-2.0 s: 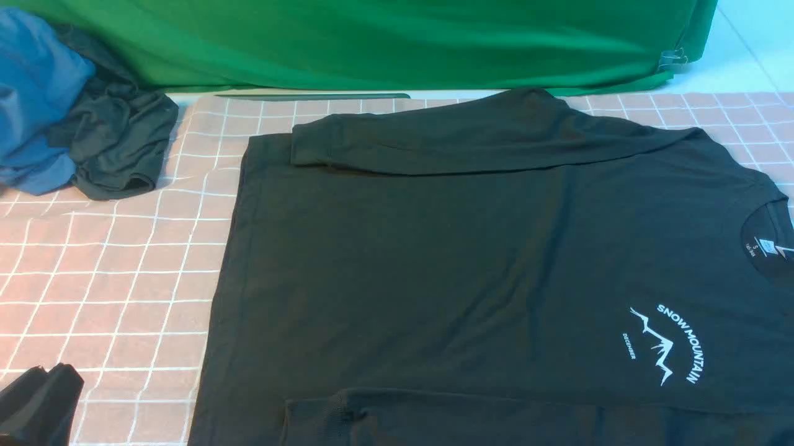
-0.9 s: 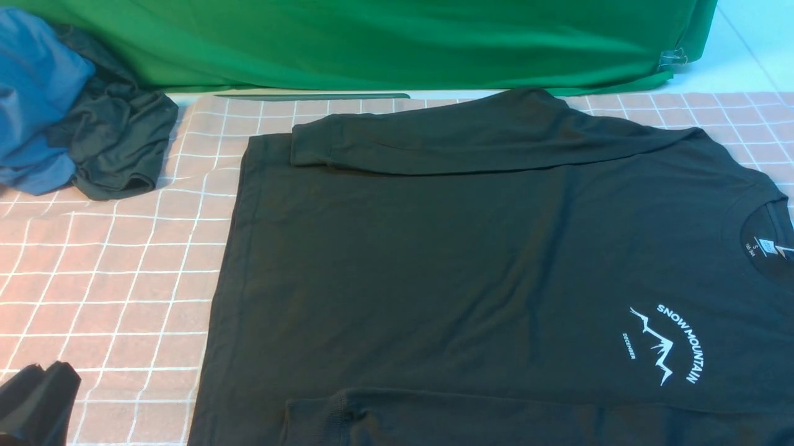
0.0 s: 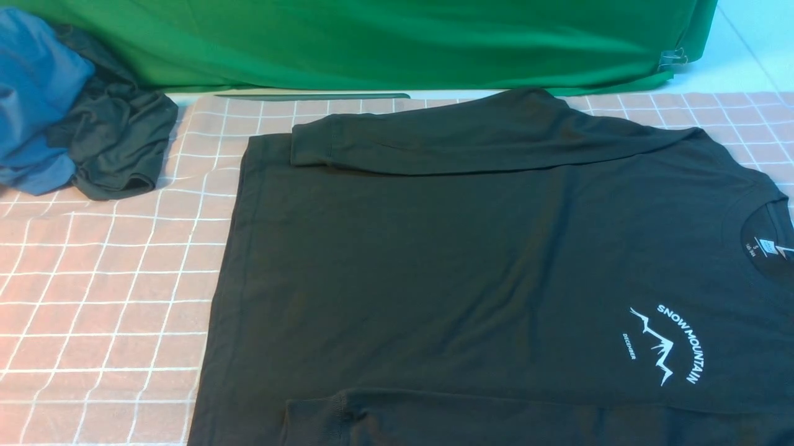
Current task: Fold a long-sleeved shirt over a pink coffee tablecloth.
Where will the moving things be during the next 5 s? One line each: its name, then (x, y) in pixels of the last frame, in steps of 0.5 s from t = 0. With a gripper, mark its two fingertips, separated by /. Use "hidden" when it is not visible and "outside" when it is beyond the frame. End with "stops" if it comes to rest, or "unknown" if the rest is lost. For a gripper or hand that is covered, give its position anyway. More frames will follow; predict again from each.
robot's left gripper: outside outside (189, 322)/(190, 322) (272, 434)/(275, 435) (279, 412)/(327, 424) (305, 425)/(309, 427) (295, 287)/(300, 288) (269, 224)/(274, 224) (274, 202)/(279, 203) (282, 189)/(289, 192) (258, 216)/(289, 219)
robot's right gripper: outside outside outside (786, 300)/(790, 299) (761, 284)/(765, 283) (761, 283)/(765, 282) (760, 280)/(765, 278) (760, 276)/(764, 274) (760, 276)/(764, 274) (752, 316)/(757, 314) (655, 421)/(683, 406)

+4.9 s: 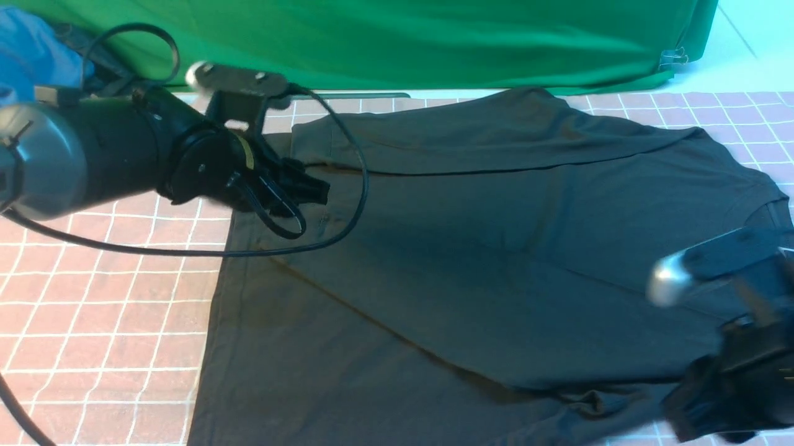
dark long-sleeved shirt: (491, 279) (491, 279) (491, 279) (493, 280) (499, 287) (502, 292) stops
robot's left gripper: (264, 189)/(297, 196) (293, 285)/(294, 285) (275, 375)/(277, 375) (273, 382)/(275, 382) (274, 380)/(275, 380) (274, 375)/(276, 375) stops
robot's right gripper: (675, 407)/(694, 398) (618, 408)/(648, 393) (605, 385)/(634, 369) (636, 410)/(640, 408) (680, 431)/(684, 429) outside outside outside (744, 403)/(748, 402) outside (785, 391)/outside

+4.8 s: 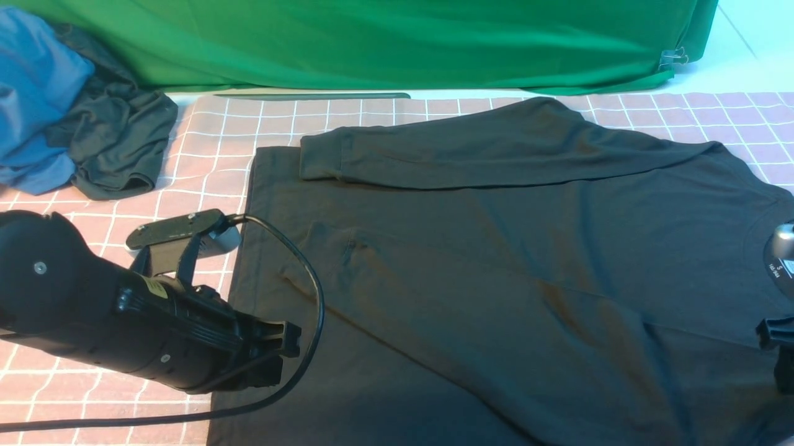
robot's left gripper: (274, 372)/(275, 372) (274, 369)/(276, 369) (274, 369)/(276, 369) (274, 369)/(276, 369) (274, 369)/(275, 369) (272, 370)/(274, 370) (272, 367)/(274, 367) (280, 212)/(282, 212) (294, 144)/(299, 143) (294, 163)/(333, 153) (325, 167)/(327, 167)
robot's right gripper: (785, 380)/outside outside outside outside outside outside outside (735, 392)/(739, 391) (715, 436)/(719, 435) stops

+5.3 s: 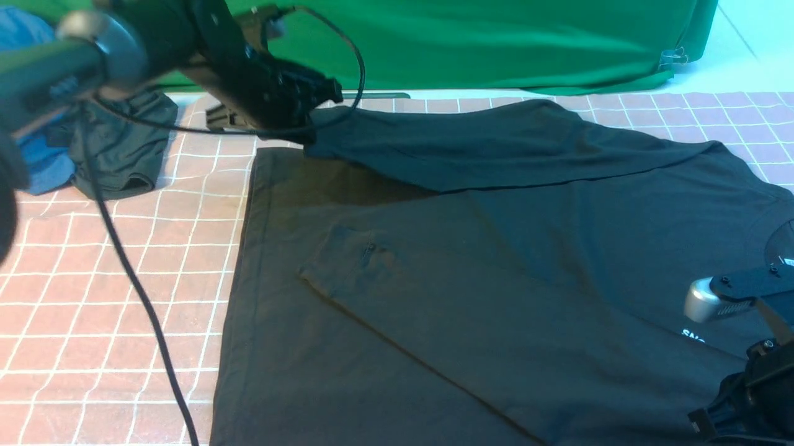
robot's left gripper: (311, 136)/(313, 136) (310, 140)/(313, 140) (309, 180)/(312, 179) (290, 250)/(293, 249) (284, 298)/(287, 298) (272, 312)/(297, 306) (323, 298)/(339, 296) (350, 272)/(351, 272) (347, 278)/(348, 278) (337, 278)/(338, 278) (317, 284)/(318, 284)
robot's right gripper: (712, 428)/(715, 427) (708, 417)/(712, 416) (704, 404)/(708, 403) (703, 399)/(706, 398) (702, 399)/(706, 398) (701, 382)/(705, 381) (701, 151)/(705, 151) (555, 130)/(558, 130) (533, 136)/(536, 136) (620, 91)/(622, 90) (673, 153)/(676, 153)

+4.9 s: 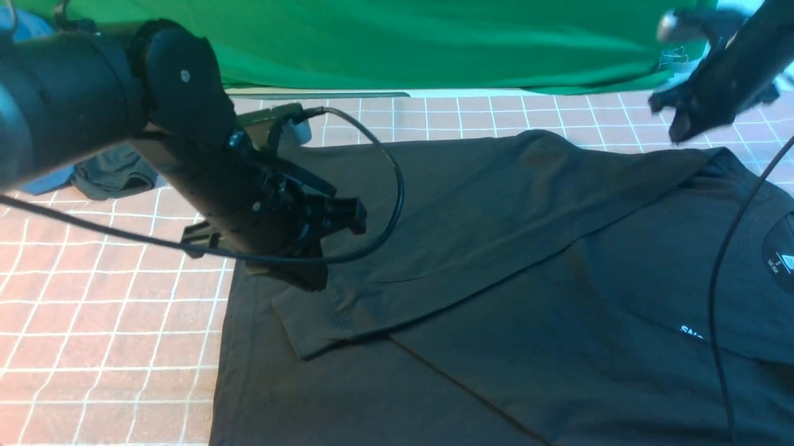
dark long-sleeved shirt: (506, 301) (506, 301) (506, 301) (506, 301) (506, 301) (500, 303) (493, 304) (488, 306) (488, 306) (488, 306) (490, 300)
robot's left gripper: (319, 280)/(321, 280) (273, 299)/(275, 299) outside outside outside outside outside outside outside stops
robot's right gripper: (673, 137)/(676, 137) (720, 142)/(723, 142) (741, 134)/(745, 134) (758, 189)/(763, 189) (761, 194)/(766, 194) (786, 298)/outside outside outside outside outside outside

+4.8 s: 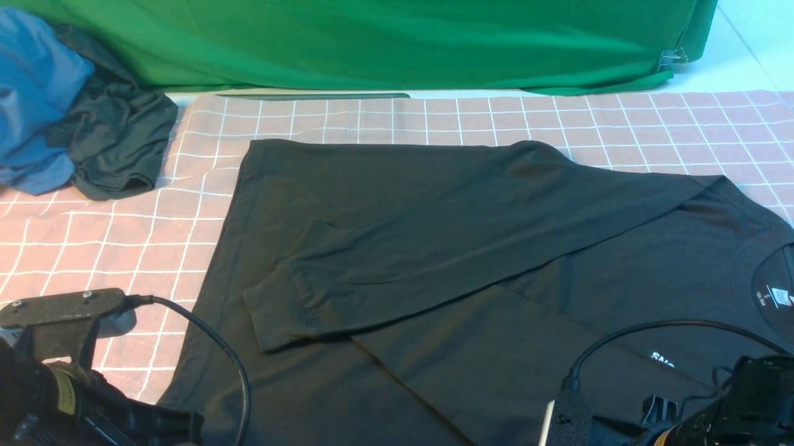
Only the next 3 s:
dark long-sleeved shirt: (488, 306) (493, 290) (499, 274) (500, 246) (499, 224) stops
robot's left gripper: outside (152, 389)/(155, 388) (193, 265)/(197, 265) (230, 150)/(233, 149) (264, 117)/(266, 116) (258, 119)/(260, 118) (257, 119)/(260, 118)
robot's right gripper: outside outside (634, 336)/(638, 327) (621, 211)/(626, 205) (566, 159)/(571, 153) (562, 130)/(578, 122) (510, 191)/(512, 190)

